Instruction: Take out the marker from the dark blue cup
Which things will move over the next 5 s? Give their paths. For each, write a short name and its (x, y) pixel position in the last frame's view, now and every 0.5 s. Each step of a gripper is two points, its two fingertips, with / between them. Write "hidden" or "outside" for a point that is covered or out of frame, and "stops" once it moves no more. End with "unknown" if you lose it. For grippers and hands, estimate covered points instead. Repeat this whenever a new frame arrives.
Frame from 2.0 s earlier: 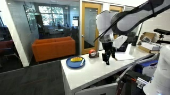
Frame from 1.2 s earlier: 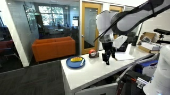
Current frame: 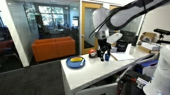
gripper: (108, 55)/(102, 60) (100, 51)/(93, 55) (99, 47)/(92, 49) (101, 47)/(94, 49) (104, 47)/(97, 48) (106, 49)/(99, 50) (106, 49)/(99, 50) (105, 50)/(98, 51) (102, 52)/(95, 52) (105, 52)/(98, 52) (106, 52)/(99, 51)

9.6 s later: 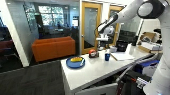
black and white marker: (107, 56) (107, 56) (107, 56) (107, 56) (107, 56) (106, 56) (106, 53) (105, 49) (104, 49) (101, 52) (99, 57)
gripper: (106, 52)/(99, 51) (106, 52)/(99, 51) (108, 54)/(102, 53) (108, 55)/(102, 54) (107, 55)/(103, 55) (106, 55)/(105, 55) (105, 52)/(104, 51) (105, 48)/(104, 48) (104, 48)/(103, 48) (101, 53)/(100, 53) (99, 59)/(98, 58)

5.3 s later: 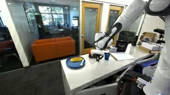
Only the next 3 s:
gripper: (98, 61)/(97, 61) (98, 62)/(97, 62) (99, 63)/(96, 63) (101, 61)/(94, 60) (104, 53)/(97, 53) (108, 49)/(101, 50) (108, 47)/(102, 49)

